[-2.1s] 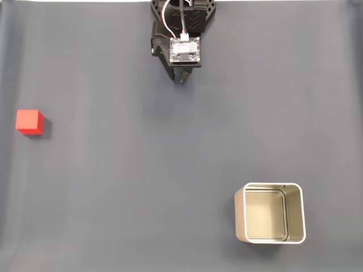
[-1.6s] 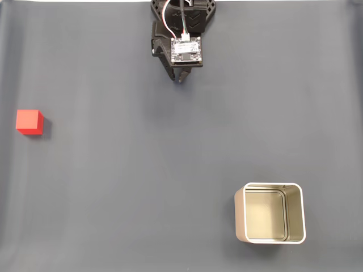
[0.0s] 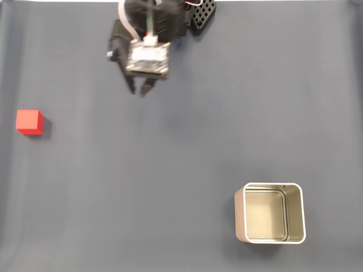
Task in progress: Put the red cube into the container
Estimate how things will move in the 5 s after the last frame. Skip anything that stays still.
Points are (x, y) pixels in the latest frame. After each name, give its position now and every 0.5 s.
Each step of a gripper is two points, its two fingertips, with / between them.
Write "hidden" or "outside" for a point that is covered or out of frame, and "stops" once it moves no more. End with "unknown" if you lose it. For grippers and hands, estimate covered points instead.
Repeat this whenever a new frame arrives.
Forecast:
red cube: (30, 122) (30, 122) (30, 122) (30, 122) (30, 122) (30, 122) (28, 122) (30, 125) (65, 146) (155, 179) (249, 197)
gripper: (133, 90)/(133, 90) (66, 88)/(66, 88) (21, 88)/(54, 103) (4, 106)/(55, 125) (3, 112)/(53, 130) (4, 116)/(53, 133) (9, 120)/(47, 135) (11, 123)/(24, 128) (37, 141)/(51, 146) (149, 184)/(165, 185) (243, 200)/(260, 196)

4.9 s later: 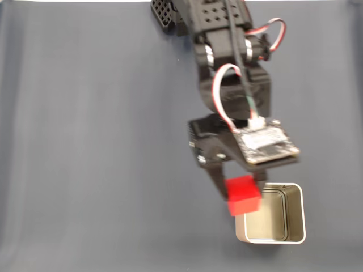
red cube: (243, 196) (273, 205) (272, 210) (275, 210) (275, 218) stops
gripper: (228, 198)/(245, 196) (259, 207)/(276, 204) (259, 213)/(275, 209) (262, 212)/(280, 209) (265, 209)/(314, 199) (269, 209)/(324, 194) (269, 211)/(306, 201) (205, 183)/(205, 183) (174, 113)/(174, 113) (171, 96)/(171, 96) (174, 72)/(174, 72)

